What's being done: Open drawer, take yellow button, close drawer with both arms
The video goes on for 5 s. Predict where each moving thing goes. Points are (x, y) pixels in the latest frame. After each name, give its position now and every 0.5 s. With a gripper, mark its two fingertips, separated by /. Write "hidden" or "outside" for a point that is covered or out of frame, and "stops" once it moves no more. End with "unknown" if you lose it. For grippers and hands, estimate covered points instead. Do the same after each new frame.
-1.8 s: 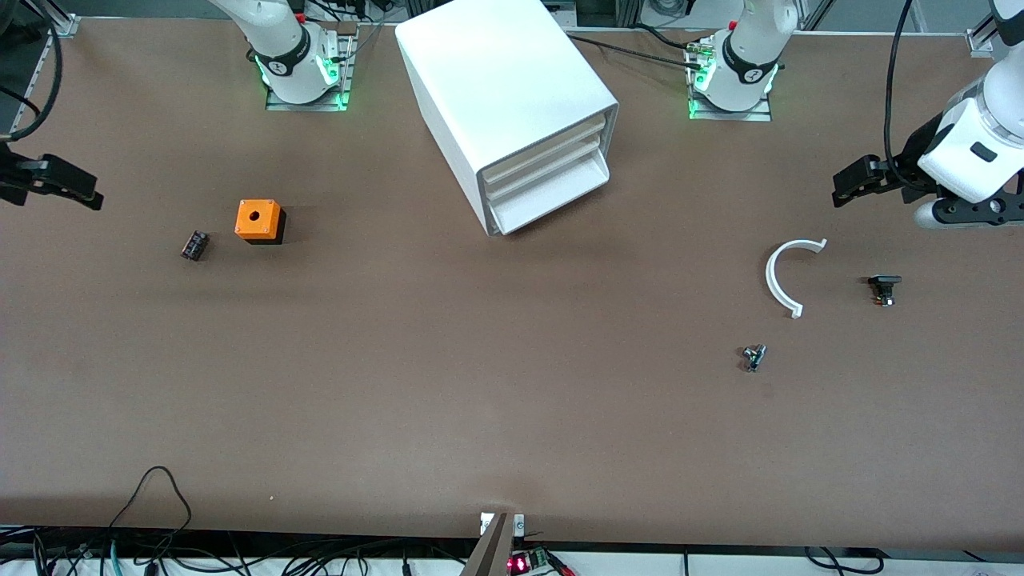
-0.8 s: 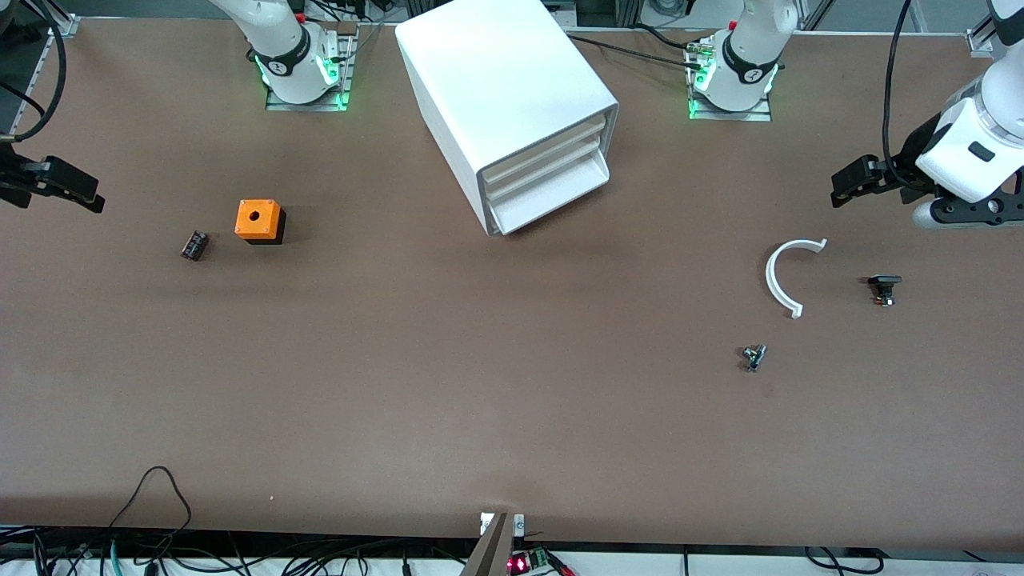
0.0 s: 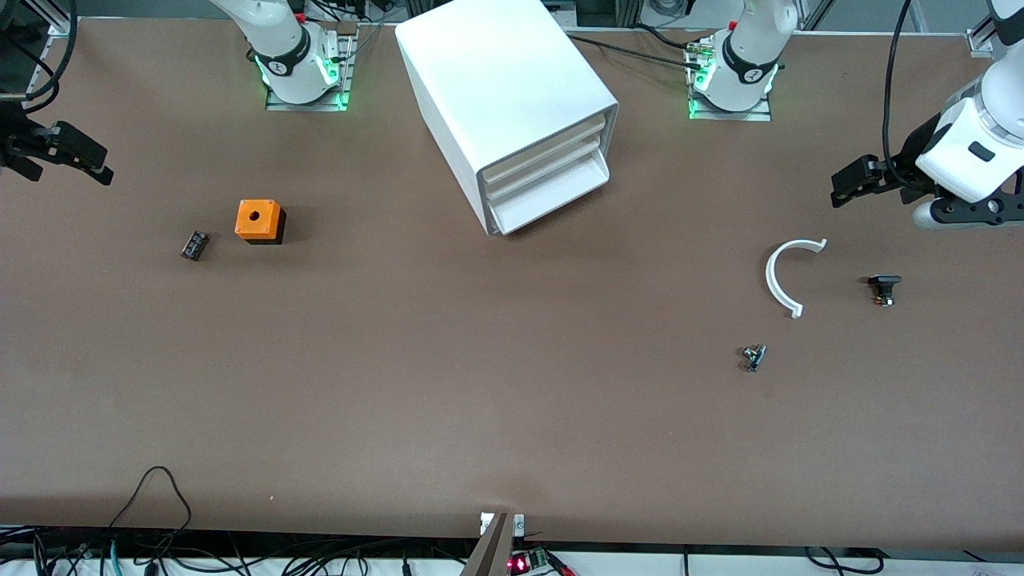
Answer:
robot's left gripper: (835, 201)/(899, 198) (834, 201)/(898, 198) (833, 201)/(897, 198) (833, 201)/(897, 198) (819, 198)/(881, 196) (785, 195)/(841, 195) (693, 183)/(730, 190) (614, 169)/(634, 178) (559, 141)/(579, 152) (555, 135)/(568, 142) (568, 155)/(574, 158)
robot's right gripper: (41, 175)/(107, 180) (45, 178)/(110, 182) (48, 182)/(113, 186) (48, 183)/(113, 186) (49, 183)/(114, 186) (49, 183)/(114, 186) (53, 186)/(117, 190) (54, 186)/(118, 190) stops

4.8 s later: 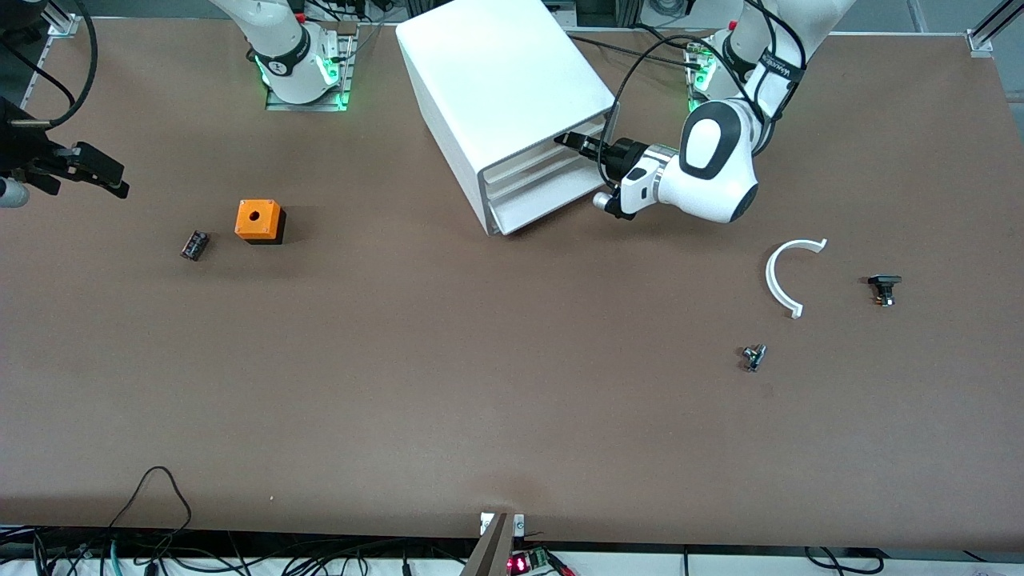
white drawer: (526, 125) (549, 157) (572, 189) stops
robot's left gripper: (556, 138)/(563, 142) (601, 193)/(605, 195) (641, 231)/(662, 240) (773, 254)/(813, 272) (857, 200)/(919, 205) (866, 204)/(931, 206) (865, 205)/(929, 207) (868, 210)/(934, 212) stops
robot's right gripper: (60, 189)/(123, 193) (62, 190)/(125, 194) (65, 190)/(128, 193) (66, 192)/(128, 195) (109, 217)/(167, 217) (213, 241)/(270, 228) (389, 228)/(437, 193) (491, 233)/(507, 182) (558, 203)/(557, 156) (567, 216)/(564, 170) (574, 220)/(570, 176)

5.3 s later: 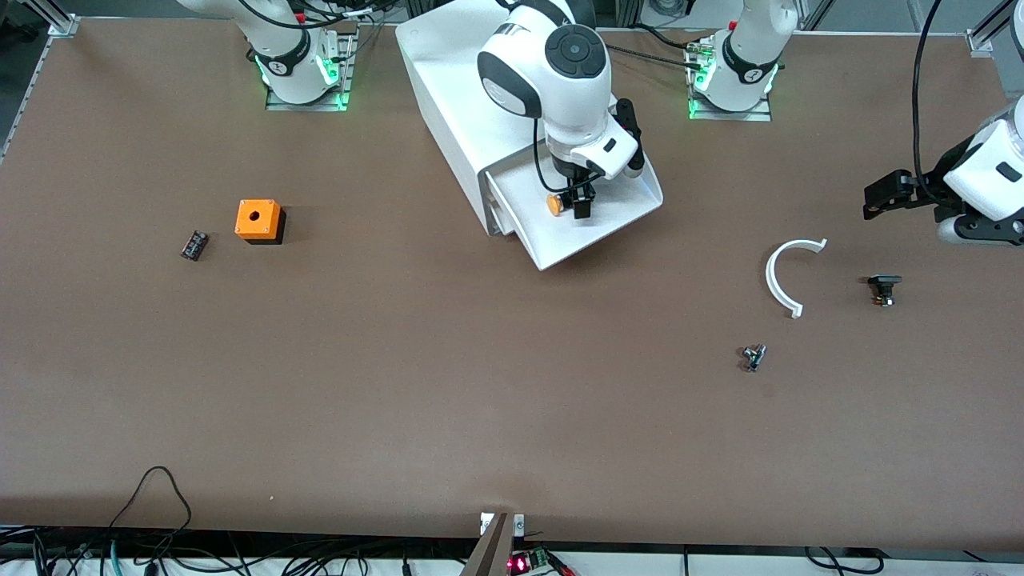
white drawer: (573, 190) (573, 190) (573, 190) (573, 190) (570, 187) (559, 172) (532, 132) (526, 125) stops
yellow push button with black body: (571, 197) (571, 192) (548, 203) (452, 243) (333, 257) (243, 276) stops
robot's left gripper: (867, 214)/(933, 216) (867, 214)/(932, 217) (845, 238)/(908, 236) (713, 284)/(764, 273) (632, 271)/(674, 253) (603, 234)/(646, 221) (562, 186)/(606, 181) (554, 175)/(599, 172) (646, 250)/(694, 242) (769, 210)/(831, 208) (872, 178)/(940, 186)
robot's right gripper: (578, 214)/(572, 173) (578, 207)/(573, 186) (573, 212)/(570, 190) (459, 265)/(473, 241) (296, 302)/(320, 291) (214, 291)/(237, 287) (245, 286)/(265, 281) (219, 285)/(239, 280) (221, 280)/(261, 273) (181, 263)/(232, 261) (127, 233)/(188, 236)

